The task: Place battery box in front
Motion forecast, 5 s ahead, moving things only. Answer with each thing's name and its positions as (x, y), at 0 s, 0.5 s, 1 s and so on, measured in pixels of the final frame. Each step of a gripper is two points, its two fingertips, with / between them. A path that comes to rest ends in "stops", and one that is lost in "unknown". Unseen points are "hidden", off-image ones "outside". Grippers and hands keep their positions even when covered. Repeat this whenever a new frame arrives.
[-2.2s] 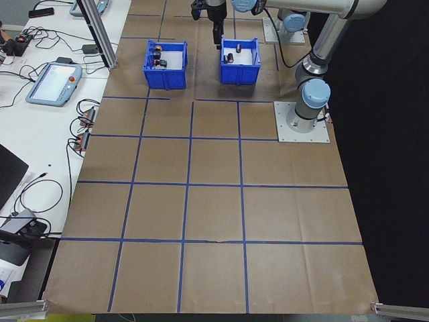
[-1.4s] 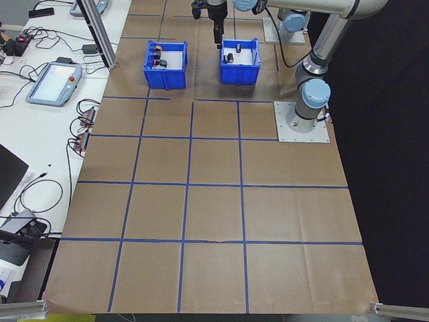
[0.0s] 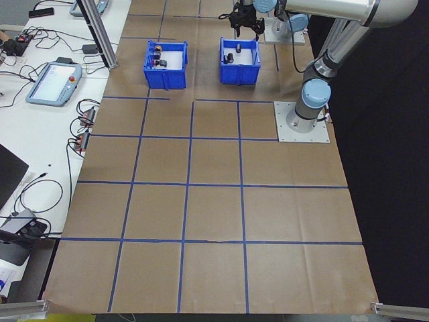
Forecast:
blue bin with black batteries: (239, 62) (239, 62) (239, 62) (239, 62) (239, 62) (238, 61) (235, 63) (232, 65) (228, 67) (212, 65) (194, 61)
blue bin with push buttons: (166, 65) (166, 65) (166, 65) (166, 65) (166, 65) (166, 65) (163, 56) (158, 43) (153, 29) (164, 21) (177, 14)
right gripper: (257, 40)/(238, 36) (266, 44)/(247, 42) (265, 48)/(248, 46) (263, 53)/(248, 51) (261, 58)/(247, 55) (257, 58)/(250, 56) (254, 58)/(250, 57) (252, 61)/(247, 59) (249, 63)/(245, 61) (232, 61)/(228, 59) (213, 59)/(209, 56)
left gripper: outside (176, 14)/(192, 20) (177, 27)/(194, 32) (178, 42)/(196, 45) (179, 57)/(197, 58) (181, 61)/(195, 61) (178, 51)/(189, 52) (174, 36)/(182, 36) (170, 20)/(175, 21) outside outside

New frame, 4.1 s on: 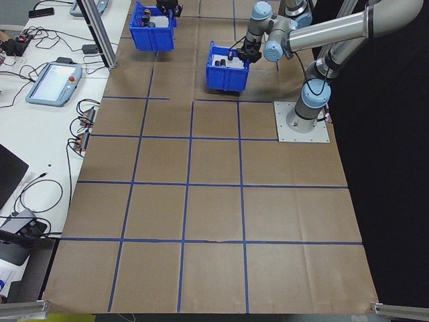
blue bin with black batteries: (227, 68) (209, 64) (191, 61) (173, 57) (169, 59) (167, 61) stops
blue bin with push buttons: (153, 27) (166, 20) (179, 13) (193, 5) (195, 3) (197, 2) (200, 1) (206, 5) (211, 10) (218, 18) (224, 30)
right gripper: (249, 63)/(245, 62) (230, 61)/(225, 59) (210, 58)/(206, 56) (191, 56)/(187, 53) (186, 53)/(183, 50) (182, 51)/(180, 47) (180, 49)/(179, 44) (192, 50)/(187, 41) (204, 51)/(195, 39) (205, 54)/(198, 42) (199, 57)/(196, 49)
left gripper: (169, 18)/(174, 19) outside outside outside outside outside outside outside outside outside (243, 27)/(247, 27)

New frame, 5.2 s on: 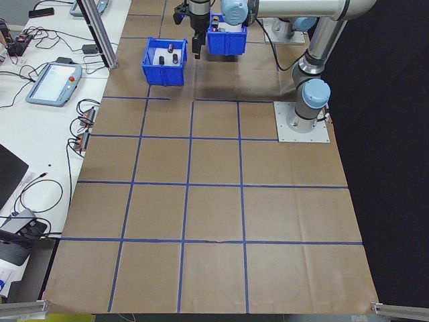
blue bin with push buttons: (227, 35) (228, 44) (229, 52) (230, 55) stops
left gripper: (243, 27)/(247, 27) (244, 35)/(248, 35) (244, 44)/(249, 44) (241, 46)/(251, 47) (237, 45)/(253, 47) (235, 32)/(251, 33) outside outside outside outside outside

